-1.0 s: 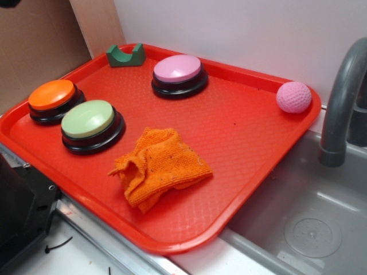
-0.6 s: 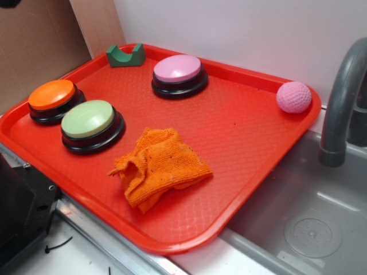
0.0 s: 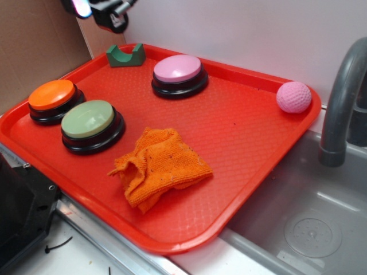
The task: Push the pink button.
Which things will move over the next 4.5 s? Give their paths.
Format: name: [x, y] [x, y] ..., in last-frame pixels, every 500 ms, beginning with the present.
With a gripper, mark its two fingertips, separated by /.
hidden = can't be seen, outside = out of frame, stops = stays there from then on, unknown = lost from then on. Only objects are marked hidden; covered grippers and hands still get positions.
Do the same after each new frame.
robot's right gripper: [85, 16]/[113, 26] [135, 48]/[160, 60] [148, 74]/[173, 88] [148, 70]/[173, 83] [130, 35]/[156, 48] [152, 55]/[177, 68] [158, 59]/[183, 72] [128, 35]/[155, 45] [106, 11]/[137, 22] [97, 11]/[127, 21]

